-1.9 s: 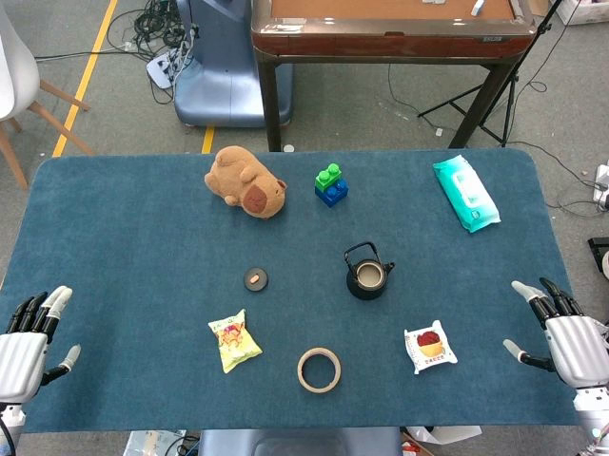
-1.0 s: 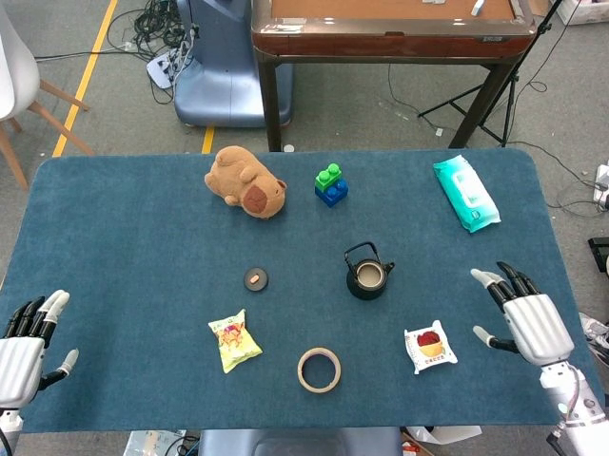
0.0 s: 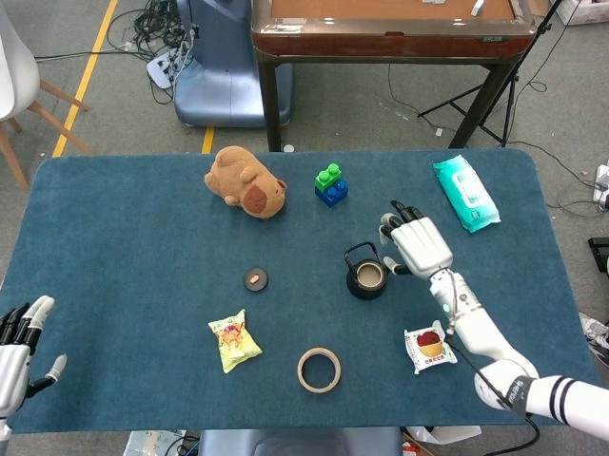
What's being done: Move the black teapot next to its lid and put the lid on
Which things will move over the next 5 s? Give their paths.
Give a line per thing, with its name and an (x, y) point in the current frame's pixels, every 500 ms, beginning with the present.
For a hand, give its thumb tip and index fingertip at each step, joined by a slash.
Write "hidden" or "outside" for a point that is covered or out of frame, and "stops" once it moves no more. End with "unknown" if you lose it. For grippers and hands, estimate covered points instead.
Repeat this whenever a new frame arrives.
black teapot: (367, 276) (367, 276) (367, 276) (367, 276) (367, 276) (357, 269) (338, 266) (314, 252) (300, 243) (295, 245) (282, 249)
left robot hand: (64, 358)/(51, 300) (60, 360)/(47, 302) (54, 361)/(40, 304) (52, 363)/(36, 305) (52, 362)/(36, 305) (52, 362)/(37, 304) (52, 363)/(36, 305) (48, 366)/(30, 309) (44, 369)/(25, 312) stops
right robot hand: (385, 259)/(383, 242) (369, 256)/(362, 234) (358, 256)/(349, 234) (356, 258)/(346, 237) (355, 258)/(348, 242) (346, 258)/(341, 241) (329, 255)/(324, 237) (307, 243)/(301, 224) (292, 235)/(285, 216) (287, 236)/(281, 216) (279, 239)/(274, 219)

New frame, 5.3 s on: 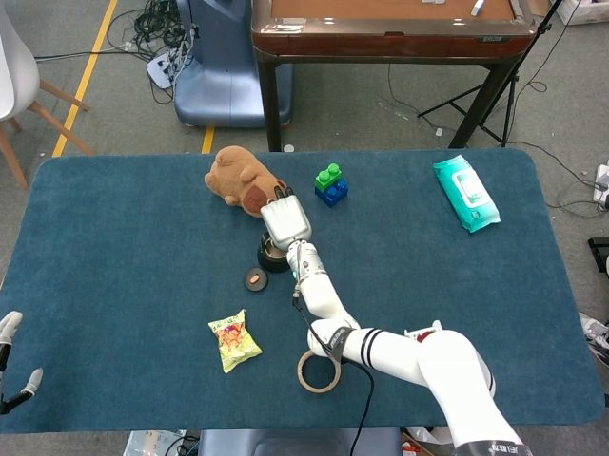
left robot hand: (39, 371)/(20, 314) (38, 372)/(17, 316) (39, 371)/(18, 315) (41, 370)/(21, 313) (48, 363)/(31, 306) (84, 333)/(89, 278) (131, 309)/(147, 267) (166, 296)/(185, 260) (191, 297)/(213, 262) (207, 303)/(228, 272) (209, 307)/(237, 270)
right robot hand: (272, 242)/(267, 222) (274, 245)/(269, 224) (277, 247)/(269, 223) (287, 263)/(268, 233) (304, 272)/(284, 234) (371, 249)/(364, 216) (433, 252)/(431, 218) (459, 258)/(460, 224) (467, 258)/(469, 225) (477, 259)/(481, 224) (481, 260)/(485, 226)

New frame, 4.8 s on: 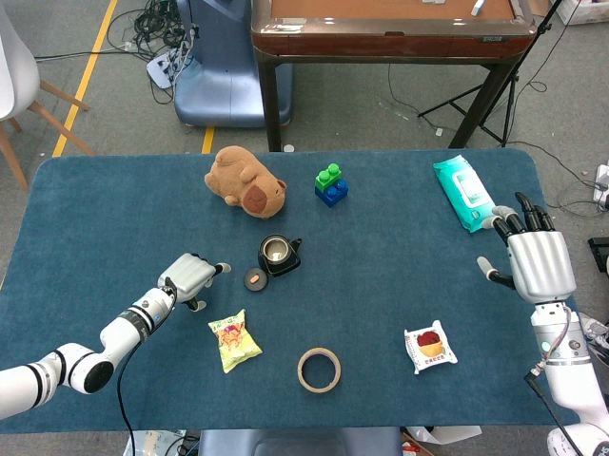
round black teapot lid: (256, 279) (256, 279) (256, 279) (254, 281) (243, 287) (234, 290) (234, 290) (234, 290) (234, 290) (234, 291) (224, 289)
left robot hand: (205, 304)/(229, 269) (216, 311)/(248, 271) (226, 313)/(260, 276) (226, 313)/(257, 276) (215, 312)/(241, 282) (201, 306)/(222, 278) (220, 302)/(241, 273) (225, 306)/(247, 276) (224, 303)/(244, 274) (224, 304)/(243, 276) (214, 302)/(232, 275)
right robot hand: (480, 259)/(483, 225) (483, 261)/(487, 226) (488, 262)/(493, 228) (492, 262)/(496, 228) (489, 262)/(493, 228) (486, 263)/(490, 227) (492, 264)/(497, 229) stops

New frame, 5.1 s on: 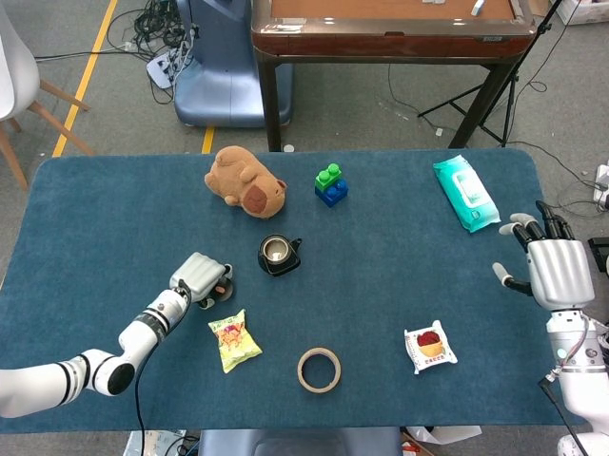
round black teapot lid: (222, 289) (215, 275) (234, 261) (252, 250) (266, 244) (274, 246) stops
left robot hand: (212, 302)/(229, 275) (207, 290)/(222, 261) (227, 276)/(242, 246) (244, 264)/(258, 236) (258, 258)/(271, 230) (267, 258)/(281, 231) (269, 258)/(284, 231) (269, 257)/(283, 230) (266, 254)/(278, 229) (265, 258)/(274, 234) (264, 255)/(272, 231)

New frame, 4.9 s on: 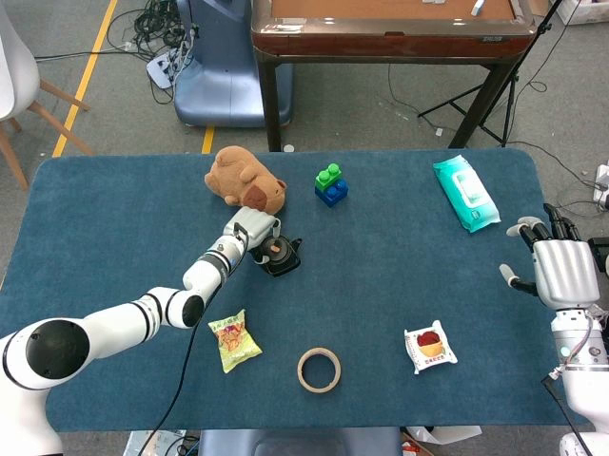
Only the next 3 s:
left robot hand: (267, 258)/(276, 236) (241, 243)/(248, 213) (176, 243)/(176, 206) (107, 267)/(90, 224) (77, 308)/(49, 264) (78, 328)/(48, 284) (79, 328)/(50, 283)
right robot hand: (502, 267)/(508, 233) (501, 264)/(507, 230) (497, 269)/(502, 232) (502, 283)/(506, 234) (509, 298)/(516, 247) (510, 307)/(517, 256) (511, 306)/(518, 256)

